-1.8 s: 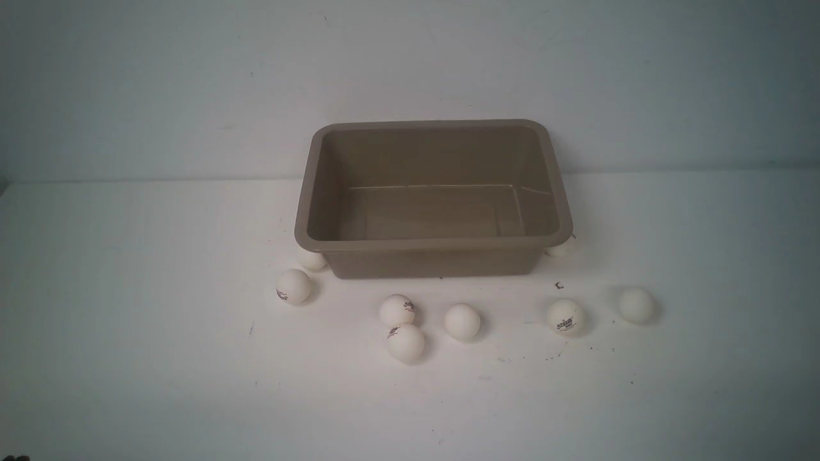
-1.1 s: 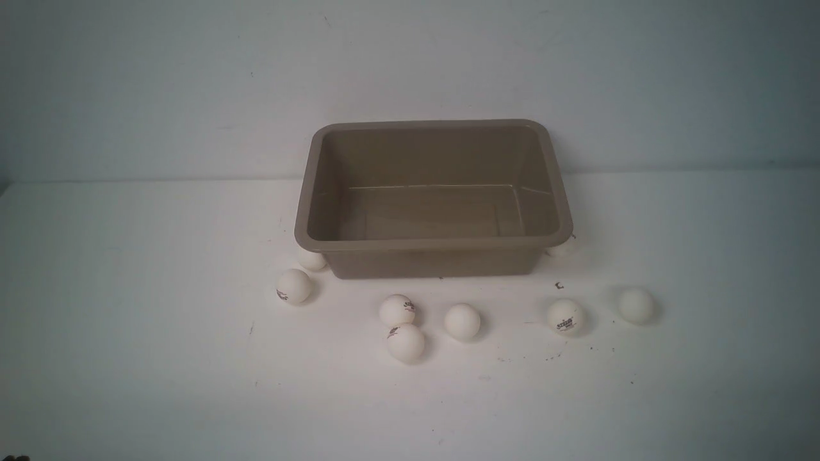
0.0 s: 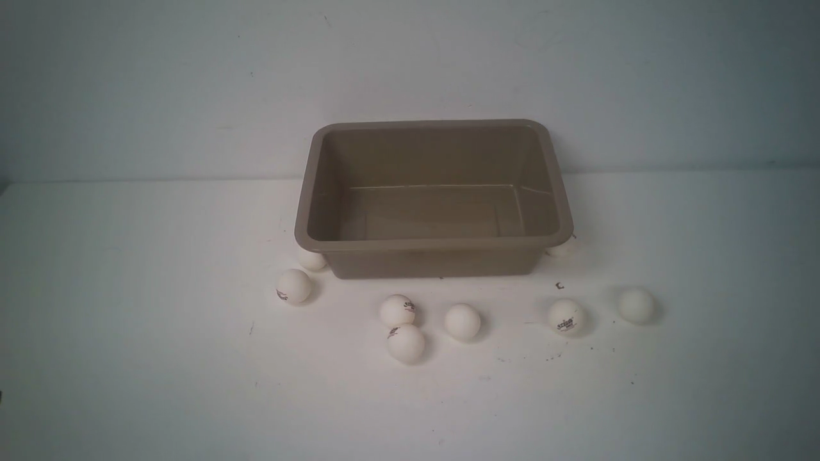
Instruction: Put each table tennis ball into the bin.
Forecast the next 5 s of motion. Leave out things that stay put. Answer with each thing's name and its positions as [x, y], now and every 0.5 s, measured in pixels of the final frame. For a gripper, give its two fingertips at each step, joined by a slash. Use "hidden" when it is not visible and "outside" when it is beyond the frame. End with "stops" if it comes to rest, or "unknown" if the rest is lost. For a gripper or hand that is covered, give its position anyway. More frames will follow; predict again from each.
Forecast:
white table tennis ball: [635, 305] [635, 305] [635, 305] [635, 305] [635, 305] [635, 305] [635, 305] [635, 305] hidden hidden [498, 191]
robot's left gripper: outside [0, 298]/[0, 298] [185, 298]/[186, 298] [191, 294]/[192, 295] [189, 295]/[191, 296] [188, 297]/[189, 297] stops
robot's right gripper: outside outside [745, 263]/[746, 263] [601, 283]/[622, 274] [601, 251]/[639, 234] [624, 306]/[664, 290] [618, 287]/[657, 270] [621, 310]/[658, 292] [626, 319]/[655, 305] [593, 187]/[625, 175] [485, 192]/[521, 179]

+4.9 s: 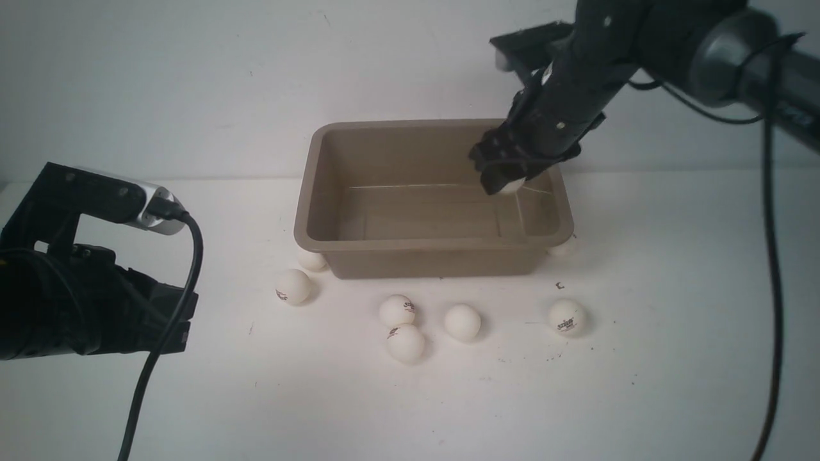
white table tennis ball: [507, 177] [461, 247] [430, 247] [397, 248] [373, 250] [388, 250] [411, 248] [409, 248] [392, 248] hidden hidden
white table tennis ball: [565, 316] [565, 316] [565, 316] [565, 316] [565, 320] [573, 327] [537, 216] [498, 174] [499, 171] [480, 201] [445, 239]
robot's right gripper: [488, 185]/[519, 173] [522, 161]/[565, 143] [568, 308]/[610, 287] [549, 315]/[588, 294] [549, 328]/[583, 308] [560, 336]/[587, 320] [518, 219]/[548, 205] [479, 180]/[505, 167] [478, 175]/[506, 163] [479, 192]/[515, 177] [392, 258]/[428, 232]

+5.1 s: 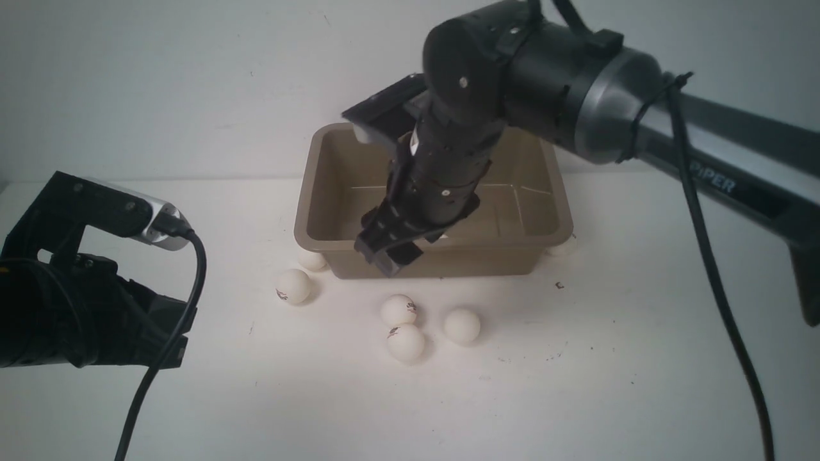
white table tennis ball: [461, 327] [461, 327] [461, 327] [461, 327] [464, 328] [468, 330] hidden hidden hidden hidden [454, 200]
robot's right gripper: [386, 266]/[423, 236] [447, 327]/[480, 294] [440, 320]/[472, 288] [448, 324]/[479, 295] [446, 344]/[476, 316] [463, 348]/[486, 325] [446, 259]/[472, 233] [466, 159]/[491, 134] [468, 187]/[498, 165] [513, 90]/[555, 63] [647, 171]/[685, 144]

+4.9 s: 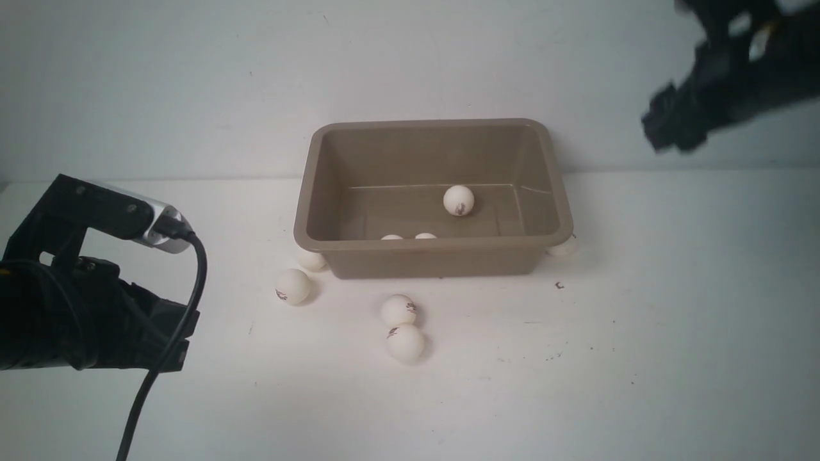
white table tennis ball: [459, 200] [439, 200] [426, 211] [415, 223] [411, 227] stops
white table tennis ball: [559, 241] [559, 241] [559, 241] [559, 241] [559, 241] [559, 240] hidden hidden hidden [571, 219] [591, 175]
white table tennis ball: [313, 255] [313, 255] [313, 255] [313, 255] [313, 255] [313, 255] [308, 255] [301, 255] [296, 255] [298, 256] [306, 257]
robot's right gripper: [652, 128]/[693, 99] [619, 217]/[650, 189] [583, 277]/[604, 246] [573, 270]/[593, 239] [561, 249]/[582, 220] [551, 271]/[570, 243] [546, 243]/[565, 217] [545, 250]/[559, 233] [551, 246]/[567, 228] [569, 241]/[585, 224] [588, 196]/[606, 177]

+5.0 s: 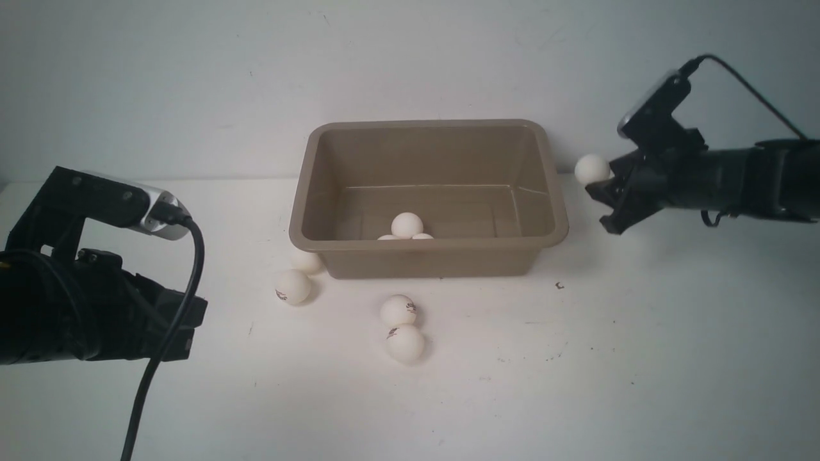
white table tennis ball: [592, 172] [528, 151] [487, 195] [475, 212] [453, 191] [447, 189] [459, 187] [475, 187] [470, 188] [456, 188] [452, 188]
robot's left gripper: [199, 309]/[200, 309] [197, 306]/[199, 307] [197, 306]/[199, 307] [192, 297]/[193, 297] [222, 324]/[233, 326] [341, 318]/[369, 327] [383, 323]/[412, 337] [376, 322]/[406, 334] [385, 337]/[417, 347] [393, 337]/[424, 347] [406, 334]/[436, 345]
robot's right gripper: [589, 191]/[606, 172] [505, 178]/[521, 155] [490, 185]/[510, 167] [488, 167]/[517, 144] outside outside outside outside outside stops

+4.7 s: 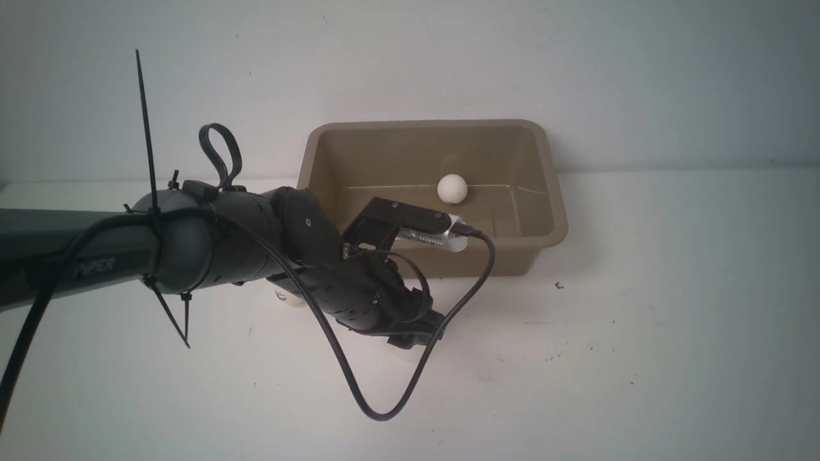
white table tennis ball: [406, 343] hidden hidden hidden hidden [505, 198] [504, 189] [504, 182] stops
robot's left gripper: [405, 326]/[436, 337] [408, 347]/[438, 358] [416, 343]/[445, 353] [449, 215]/[479, 226] [430, 192]/[456, 202] [376, 225]/[410, 241] [384, 214]/[421, 237] [368, 292]/[401, 317] [366, 287]/[399, 310] [369, 298]/[400, 320] [374, 309]/[405, 330]

